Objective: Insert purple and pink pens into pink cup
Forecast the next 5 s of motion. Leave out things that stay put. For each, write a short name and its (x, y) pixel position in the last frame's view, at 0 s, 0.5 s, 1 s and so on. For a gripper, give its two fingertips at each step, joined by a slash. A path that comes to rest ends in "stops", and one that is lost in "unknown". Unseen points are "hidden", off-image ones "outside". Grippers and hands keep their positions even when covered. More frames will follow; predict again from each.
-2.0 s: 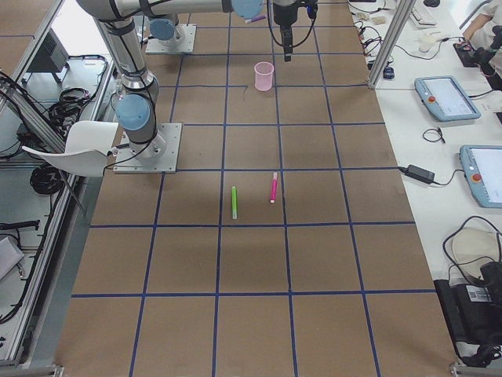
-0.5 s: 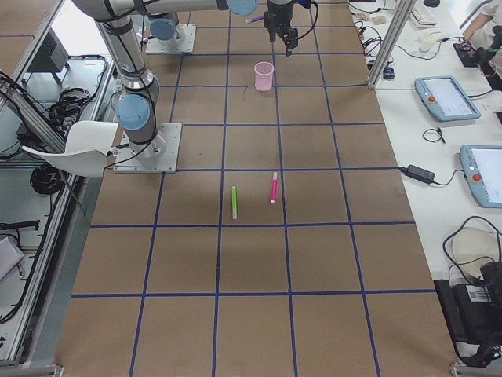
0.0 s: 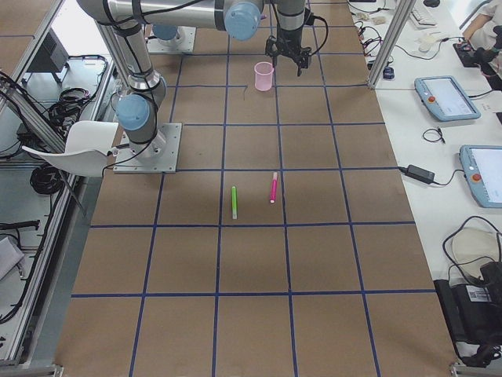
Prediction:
purple pen: hidden hidden (256, 19) (256, 19) (256, 19) (256, 19) (256, 19) (256, 19) (258, 12) (261, 3) hidden
robot's left gripper: outside outside outside outside/(270, 6) (261, 10)/(268, 17) (261, 14)/(267, 20) (261, 17)/(265, 21) (262, 19)/(264, 20) (267, 8)/(268, 9) (268, 3)/(269, 4) (268, 3)/(269, 4)
robot's right gripper: (276, 65)/(298, 73) (273, 116)/(298, 123) (270, 159)/(294, 163) (271, 184)/(294, 185) (270, 191)/(289, 192) (269, 191)/(286, 191) (271, 192)/(282, 191) (274, 192)/(278, 192) (278, 184)/(282, 185) (286, 140)/(290, 140) (281, 91)/(285, 91)

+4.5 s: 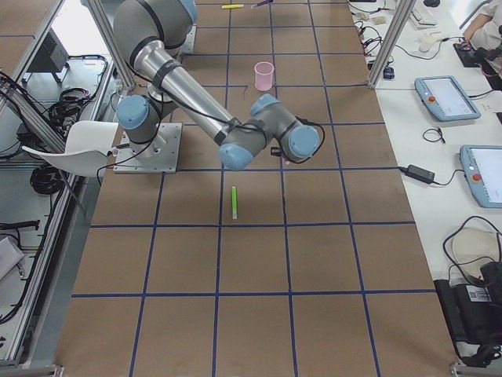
pink pen: hidden hidden hidden (264, 54) (264, 62) (266, 71) stops
purple pen: (261, 3) hidden hidden hidden hidden hidden hidden hidden hidden hidden (275, 50)
robot's left gripper: (268, 3)/(269, 4) (268, 3)/(269, 4) (268, 2)/(269, 4) (268, 2)/(269, 4) (268, 2)/(270, 3) (270, 2)/(272, 3) outside (292, 3)/(293, 5) (295, 17)/(297, 19) (288, 32)/(291, 33) (283, 42)/(285, 44)
robot's right gripper: (286, 141)/(290, 142) (281, 92)/(285, 92) (268, 62)/(272, 62) (261, 60)/(265, 60) (261, 66)/(265, 66) (260, 62)/(274, 63) (272, 50)/(293, 54) (271, 41)/(287, 52) (272, 38)/(277, 53) (273, 37)/(272, 53) (271, 38)/(271, 54)

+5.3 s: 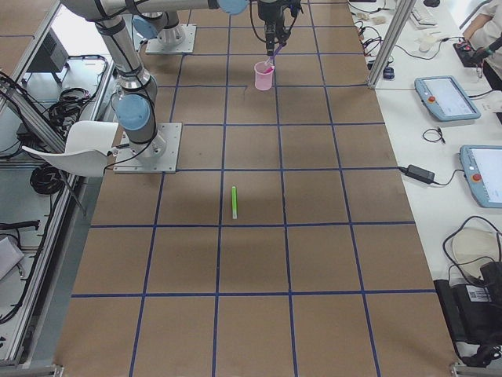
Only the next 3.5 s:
purple pen: (274, 54) (269, 59) (265, 65) (262, 68) stops
robot's left gripper: (280, 46)/(283, 47) (276, 51)/(279, 52) (271, 53)/(275, 56) (268, 48)/(280, 56) (279, 29)/(288, 38) (276, 2)/(280, 11) outside outside

